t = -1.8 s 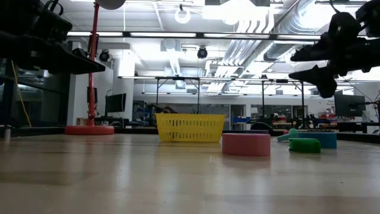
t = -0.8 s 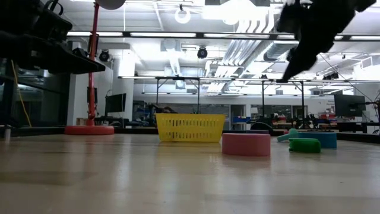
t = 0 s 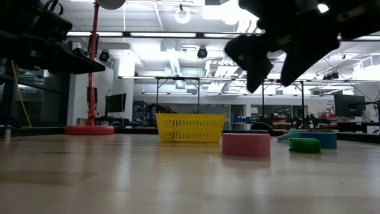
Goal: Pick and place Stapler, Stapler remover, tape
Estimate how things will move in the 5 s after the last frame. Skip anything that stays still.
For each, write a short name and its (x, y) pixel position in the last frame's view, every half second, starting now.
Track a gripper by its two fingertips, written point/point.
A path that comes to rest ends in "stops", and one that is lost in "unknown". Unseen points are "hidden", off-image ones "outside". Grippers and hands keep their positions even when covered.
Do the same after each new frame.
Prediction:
pink tape roll: (246, 144) (246, 144) (246, 144) (248, 144) (248, 137) (227, 104) (207, 83) (200, 89) (193, 102) (188, 112) hidden
robot's right gripper: (282, 85)/(251, 90) (277, 133)/(246, 129) (279, 143)/(251, 139) (272, 145)/(253, 142) (270, 148)/(260, 146) (235, 100)/(233, 100) (204, 82)/(203, 82) (197, 88)/(197, 88) (195, 104)/(194, 103) (181, 108)/(182, 108) (178, 116)/(179, 116)

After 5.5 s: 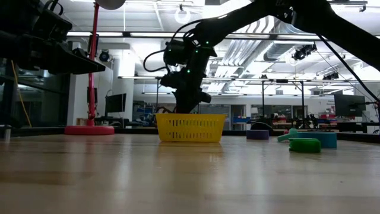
robot's right gripper: (178, 119)/(179, 120) (175, 118)/(179, 119) (180, 107)/(186, 109) (204, 106)/(210, 107) (203, 105)/(208, 106) (198, 101)/(203, 102) (202, 102)/(206, 103) (238, 115)/(244, 116) (251, 127)/(258, 127) (249, 135)/(255, 134) (250, 137)/(254, 137)

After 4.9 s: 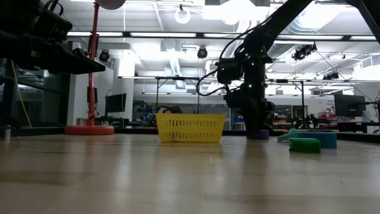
purple tape roll: (258, 135) (256, 134) (249, 119) (227, 116) (205, 114) hidden hidden hidden hidden hidden hidden
robot's right gripper: (250, 137)/(254, 137) (252, 137)/(252, 137) (244, 120)/(244, 120) (217, 103)/(217, 103) (202, 114)/(202, 114) (200, 119)/(201, 119) (197, 118)/(200, 119) (210, 98)/(214, 100) (238, 99)/(243, 102) (287, 107)/(299, 109) (316, 131)/(331, 132)

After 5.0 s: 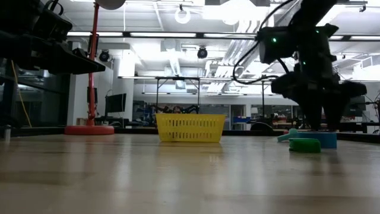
blue tape roll: (317, 140) (307, 134) (286, 121) (241, 105) (206, 104) (198, 110) (197, 113) (197, 116) stops
robot's right gripper: (316, 131)/(331, 132) (324, 142)/(336, 142) (308, 138)/(310, 138) (239, 100)/(240, 100) (203, 104)/(204, 103) (200, 110)/(201, 109) (198, 112)/(200, 111) (198, 114)/(203, 111) (198, 110)/(203, 106) (204, 100)/(205, 100) (194, 104)/(194, 104)

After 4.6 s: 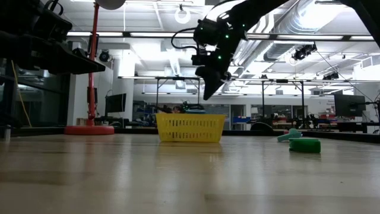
robot's right gripper: (203, 100)/(203, 100) (194, 107)/(194, 107) (196, 114)/(196, 114) (196, 108)/(196, 108) (205, 105)/(205, 105) (199, 109)/(199, 109) (200, 105)/(200, 105) (235, 98)/(235, 98) (267, 113)/(268, 113) (279, 120)/(279, 121) (288, 132)/(286, 131)

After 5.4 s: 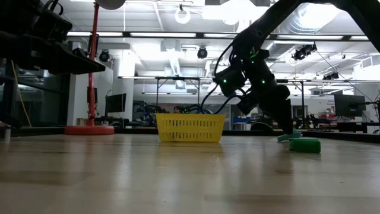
mint green stapler: (289, 136) (289, 136) (285, 126) (239, 106) (209, 98) (198, 98) (195, 104) hidden hidden hidden hidden
yellow plastic basket: (191, 127) (182, 127) stops
robot's right gripper: (294, 133)/(291, 134) (301, 138)/(298, 138) (296, 129)/(295, 129) (243, 111)/(241, 111) (203, 104)/(201, 104) (202, 106)/(200, 105) (197, 114)/(195, 114) (195, 114)/(191, 113) (211, 102)/(207, 102) (249, 92)/(248, 96) (297, 101)/(303, 107)

